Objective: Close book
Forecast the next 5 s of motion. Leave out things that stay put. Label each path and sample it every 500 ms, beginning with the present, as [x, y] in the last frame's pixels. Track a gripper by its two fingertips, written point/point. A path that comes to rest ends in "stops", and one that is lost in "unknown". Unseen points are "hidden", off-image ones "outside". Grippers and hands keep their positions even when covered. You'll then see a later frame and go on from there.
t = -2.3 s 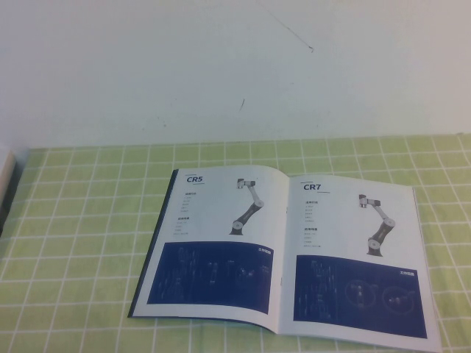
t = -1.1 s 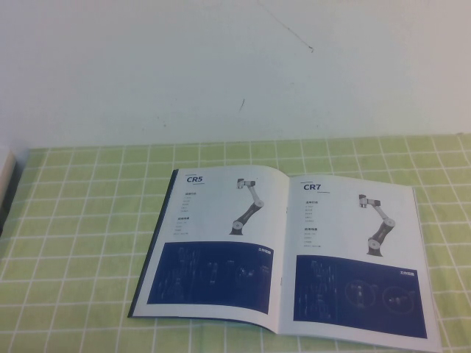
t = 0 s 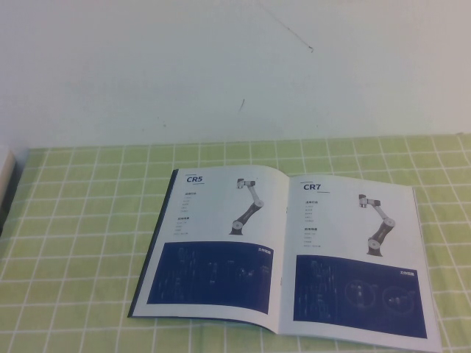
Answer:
left gripper: outside outside outside [91, 225]/[88, 238] [135, 239]/[130, 252] [140, 240]/[133, 256] [127, 166]/[118, 188] [124, 140]/[117, 158] [141, 159]/[136, 172] [166, 186]/[162, 198] [183, 208]/[180, 219]
right gripper: outside outside outside [398, 260]/[405, 270] [399, 281]/[406, 291] [401, 283]/[408, 292] [401, 281]/[408, 292] [400, 280]/[407, 290] [399, 280]/[406, 290] [398, 280]/[405, 290] [398, 284]/[405, 294]

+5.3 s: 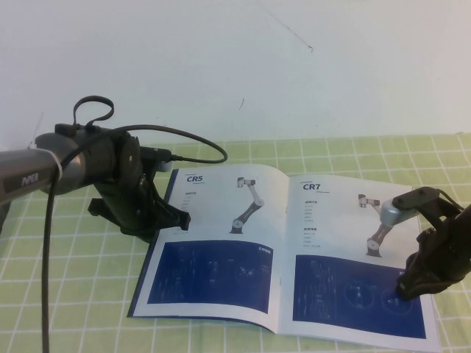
robot arm catalogue book: [285, 254] [284, 254] [284, 253] [284, 252] [284, 254] [299, 249] [340, 248] [354, 251] [355, 261] stops
left gripper: [189, 217]/[186, 228] [187, 219]/[184, 231] [190, 224]/[187, 236] [203, 234]/[199, 245] [189, 234]/[183, 245] [206, 225]/[202, 237] [272, 210]/[269, 222] [266, 172]/[261, 184] [154, 150]/[152, 160] [67, 193]/[73, 198] [57, 252]/[64, 257]
right gripper: [397, 290]/[403, 299] [396, 290]/[403, 299] [396, 290]/[403, 299] [396, 290]/[403, 299] [396, 290]/[403, 299] [396, 290]/[403, 299] [419, 261]/[427, 270] [454, 217]/[464, 227] outside outside outside

